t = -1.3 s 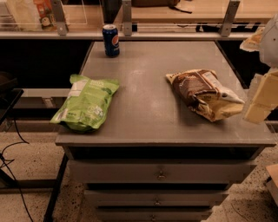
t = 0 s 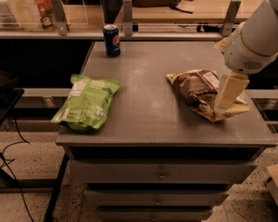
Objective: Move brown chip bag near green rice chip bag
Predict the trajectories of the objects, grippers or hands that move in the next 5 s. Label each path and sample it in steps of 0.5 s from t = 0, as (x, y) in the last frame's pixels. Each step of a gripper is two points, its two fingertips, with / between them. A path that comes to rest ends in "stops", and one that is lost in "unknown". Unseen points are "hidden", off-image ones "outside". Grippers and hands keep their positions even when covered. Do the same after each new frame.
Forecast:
brown chip bag: (206, 94) (202, 89) (200, 85) (198, 82) (197, 79) (196, 78) (194, 76) (182, 81) (162, 82) (150, 82) (137, 82)
robot gripper: (220, 111)/(216, 46) (202, 111)/(198, 61) (194, 107)/(191, 67) (192, 101)/(190, 71) (191, 93)/(191, 81) (190, 85)/(191, 77) (188, 79)/(188, 71) (176, 84)/(176, 74) (157, 85)/(157, 74) (146, 84)/(146, 74) (136, 84)/(136, 74)

